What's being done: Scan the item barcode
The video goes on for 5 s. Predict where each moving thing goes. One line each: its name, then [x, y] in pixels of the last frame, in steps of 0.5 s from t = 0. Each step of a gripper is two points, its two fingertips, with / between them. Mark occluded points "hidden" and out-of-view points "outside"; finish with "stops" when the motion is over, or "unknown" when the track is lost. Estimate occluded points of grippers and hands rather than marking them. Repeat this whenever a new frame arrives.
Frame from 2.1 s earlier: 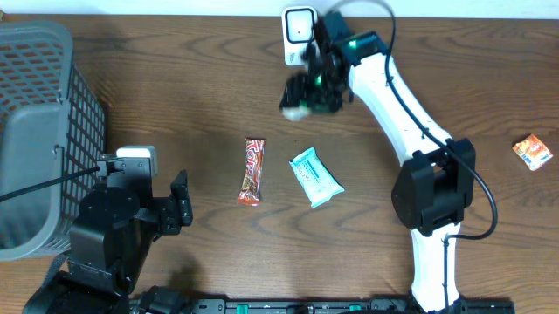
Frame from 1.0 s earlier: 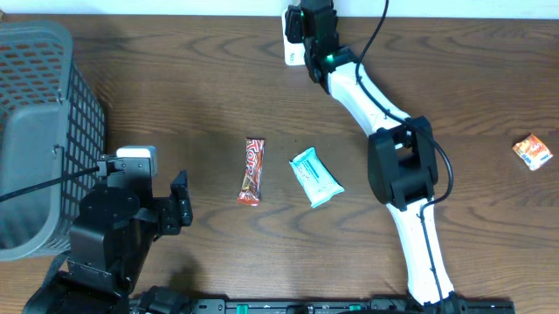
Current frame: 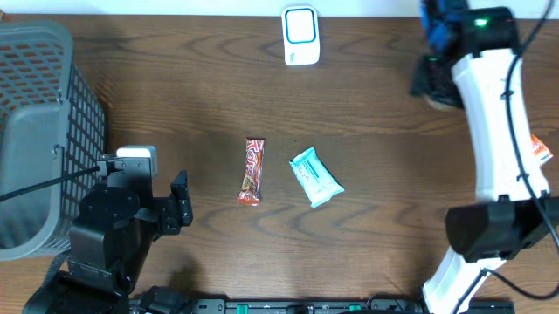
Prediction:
white bottle with green cap: [443, 94] [498, 139] [524, 164] [532, 166] stops
light teal wipes packet: [316, 177] [316, 177] [316, 177] [316, 177] [316, 177] [316, 177] [315, 178] [331, 177] [373, 173] [394, 199] [398, 204]
robot's right gripper: [430, 95]/[462, 104] [502, 137]/[525, 156] [516, 151]/[537, 177] [506, 152]/[531, 186] [454, 73]/[487, 105] [313, 157]/[348, 162] [308, 182]/[336, 182] [321, 187]/[321, 187] [367, 175]/[367, 175] [390, 168]/[390, 168] [319, 184]/[362, 181]

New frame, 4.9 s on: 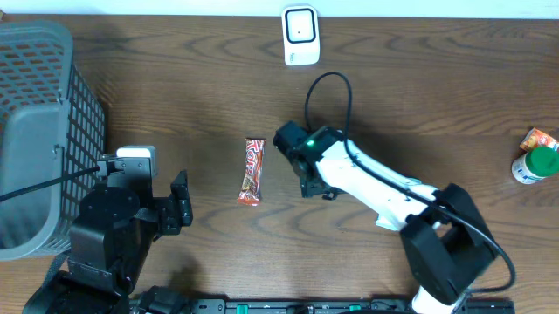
light teal wipes packet: [398, 204] [398, 204] [398, 204] [398, 213] [398, 223] [397, 230] [397, 230] [391, 220] [365, 179] [361, 175] [360, 177]
robot's right gripper: [323, 185]/[359, 181] [362, 164]/[401, 168] [393, 177]/[429, 188] [386, 173]/[419, 181] [372, 178]/[381, 181] [367, 187]/[381, 194] [417, 216]/[417, 216] [411, 263]/[411, 263] [375, 195]/[375, 195] [359, 166]/[389, 180] [355, 168]/[378, 176]

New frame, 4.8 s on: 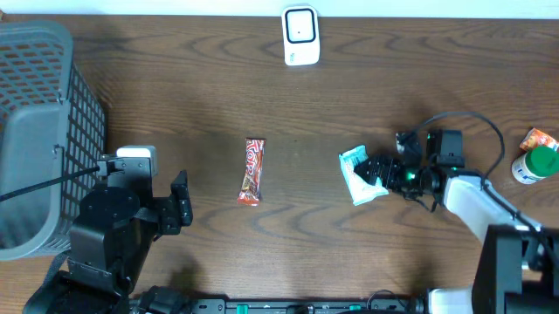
light teal wipes packet: [362, 175] [354, 180] [349, 183] [349, 183] [349, 183] [343, 185] [347, 185] hidden [361, 175] [351, 183] [341, 191]
robot's right gripper: [357, 170]/[384, 180] [360, 186]/[363, 187] [370, 175]/[370, 175] [355, 179]/[394, 180] [348, 187]/[369, 189] [339, 186]/[345, 187] [354, 181]/[354, 181] [423, 171]/[423, 171] [361, 181]/[361, 181] [293, 205]/[315, 195] [328, 184]/[328, 184]

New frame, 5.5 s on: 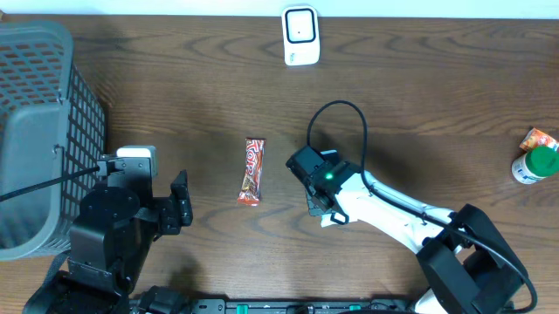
robot's right gripper: [330, 200]/[330, 200] [319, 188]/[319, 188] [319, 204]/[319, 204] [294, 191]/[294, 191] [292, 186]/[292, 186] [351, 169]/[351, 169] [354, 161]/[390, 165] [351, 188]/[377, 186] [341, 186]/[358, 191] [352, 217]/[353, 217] [342, 197]/[342, 197]

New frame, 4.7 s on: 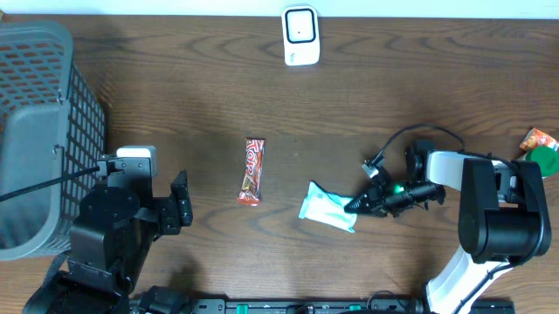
light teal wipes packet: [328, 207] [323, 185] [330, 180] [326, 88] [326, 9] [308, 18] [300, 30] hidden hidden [504, 143] [503, 145]
robot's right gripper: [347, 211]/[347, 211] [346, 189]/[346, 189] [354, 186]/[354, 186] [349, 91]/[349, 91] [343, 6]/[343, 6] [309, 30]/[309, 30] [305, 33]/[305, 33] [322, 20]/[322, 20] [497, 73]/[497, 73] [513, 130]/[514, 131] [467, 60]/[507, 81]

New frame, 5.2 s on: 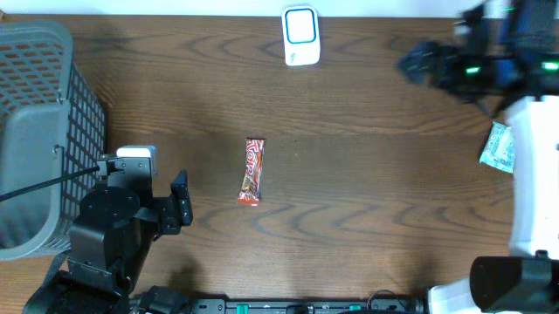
red candy bar: [252, 172] [252, 172] [252, 172] [252, 172] [252, 172] [255, 169] [262, 165] [273, 162] [266, 177] [259, 191] [268, 185]
robot's right gripper: [397, 65]/[434, 78] [256, 152]/[291, 145] [246, 207]/[284, 184] [248, 206]/[281, 178] [253, 224]/[278, 192] [248, 209]/[263, 185] [267, 179]/[267, 179] [289, 155]/[289, 155] [270, 182]/[270, 182] [265, 199]/[265, 199] [285, 182]/[285, 182]

